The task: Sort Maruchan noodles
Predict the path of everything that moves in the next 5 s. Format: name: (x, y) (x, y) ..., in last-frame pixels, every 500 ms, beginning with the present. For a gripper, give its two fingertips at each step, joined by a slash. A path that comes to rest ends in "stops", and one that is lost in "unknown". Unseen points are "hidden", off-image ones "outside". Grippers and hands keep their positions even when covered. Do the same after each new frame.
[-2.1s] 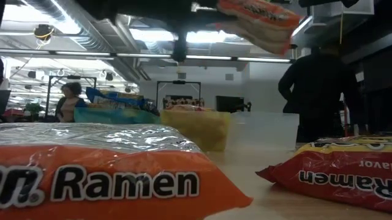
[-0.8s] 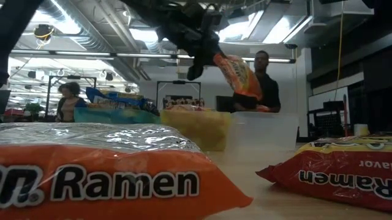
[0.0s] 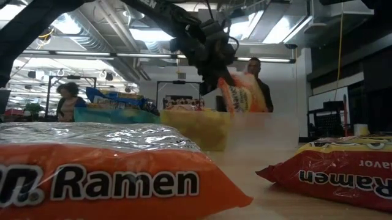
orange chicken ramen packet: (243, 99) (244, 102) (246, 110) (244, 122) (245, 124) (247, 126) (256, 135) (258, 138) stops
orange chicken ramen packet: (89, 176) (89, 176) (89, 176) (89, 176) (89, 176) (89, 176) (89, 176) (89, 176) (89, 176) (89, 176) (99, 171)
robot's left gripper: (236, 87)/(236, 86) (235, 93)/(236, 92) (235, 99)/(236, 95) (225, 110)/(228, 109) (222, 83)/(225, 79) (215, 9)/(217, 0) outside outside outside (64, 30)/outside (50, 142)/(4, 132)
robot's right gripper: outside outside outside outside/(303, 16) (262, 72)/(272, 70) (232, 89)/(240, 89) (234, 115)/(242, 115) (240, 87)/(246, 89) (299, 25)/(289, 43) (309, 40)/(300, 60) (297, 30)/(288, 52)

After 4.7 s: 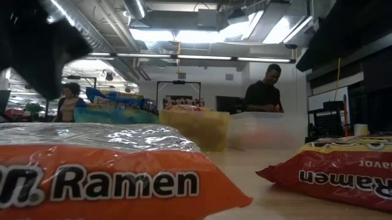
orange chicken ramen packet: (89, 176) (106, 167) (120, 162) (134, 159) (155, 156) (176, 154) (182, 153) (182, 152) (184, 137) (195, 100) (206, 63)
red roast beef ramen packet: (364, 172) (364, 172) (364, 172) (364, 172) (364, 171) (355, 163) (344, 154) stops
robot's left gripper: (54, 86)/(3, 54) (73, 143)/(44, 135) (89, 144)/(72, 140) (82, 166)/(69, 164) (99, 165)/(92, 162) (116, 164)/(112, 161) (118, 163)/(113, 161) (122, 163)/(118, 159) (128, 162)/(123, 156) (140, 114)/(135, 91) (155, 5)/outside
robot's right gripper: (305, 40)/(297, 61) (293, 17)/(275, 42) (270, 66)/(244, 82) (265, 91)/(233, 71) (264, 112)/(224, 79) (278, 148)/(242, 113) (274, 77)/(244, 50) (267, 160)/(226, 119) (231, 162)/(197, 119) (217, 120)/(209, 106) (242, 56)/(235, 54)

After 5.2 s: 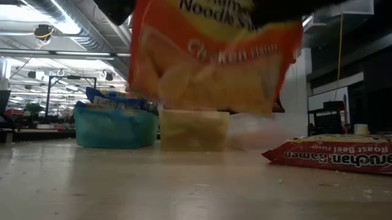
orange chicken ramen packet: (211, 37) (208, 10) (200, 8) (190, 4) (181, 0) (181, 1) (191, 12) (215, 35) (229, 49) (227, 50) (236, 64)
robot's left gripper: outside (157, 0)/outside outside outside (168, 1)/outside (169, 2)/outside (175, 9)/outside (200, 39)/(207, 29) (211, 47)/(213, 38) (208, 46)/(210, 38) (229, 66)/(231, 58)
robot's right gripper: (243, 16)/(238, 20) outside outside outside outside outside outside outside outside outside outside

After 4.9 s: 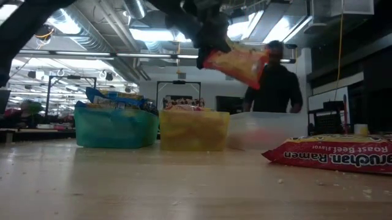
orange chicken ramen packet: (236, 63) (237, 69) (237, 76) (238, 82) (239, 82) (244, 90) (246, 94) (245, 94) (242, 98) (243, 101) (244, 104)
robot's left gripper: (229, 59)/(230, 51) (228, 84)/(229, 77) (225, 86)/(225, 79) (230, 80)/(229, 74) (232, 76)/(232, 70) (238, 88)/(238, 82) (238, 93)/(237, 87) (236, 92)/(234, 86) (233, 100)/(230, 95) (235, 101)/(232, 97) (235, 101)/(231, 101)

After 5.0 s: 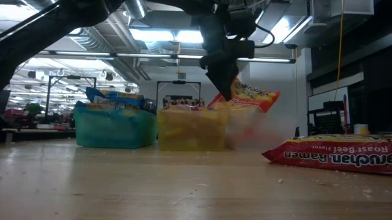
orange chicken ramen packet: (244, 104) (248, 113) (249, 118) (249, 118) (249, 118) (249, 118) (248, 121) stops
robot's left gripper: (235, 101)/(231, 101) (238, 94)/(234, 95) (225, 62)/(225, 64) outside outside outside outside outside outside outside outside
robot's right gripper: outside outside outside/(314, 4) (274, 71)/(279, 65) (255, 89)/(259, 87) (263, 107)/(269, 105) (247, 82)/(250, 95) (232, 70)/(237, 72) (226, 51)/(231, 57) outside outside

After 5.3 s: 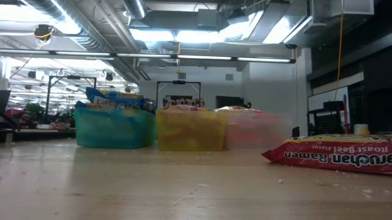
red roast beef ramen packet: (344, 154) (344, 154) (344, 154) (338, 154) (309, 153) (280, 152) (256, 151) (248, 149) (240, 147) (233, 147) (228, 147)
robot's left gripper: outside outside (302, 6)/outside (279, 65)/(312, 12) (269, 50)/outside (199, 149)/(232, 114) (192, 161)/(229, 115) (179, 167)/(219, 119) (174, 161)/(211, 116) (150, 167)/(193, 111) (149, 167)/(190, 117)
robot's right gripper: outside outside outside (350, 73)/(364, 69) (341, 143)/(349, 140) (283, 132)/(290, 135) (238, 126)/(250, 131) (234, 101)/(246, 113) (242, 144)/(260, 146) (244, 149)/(262, 151) (232, 135)/(249, 140)

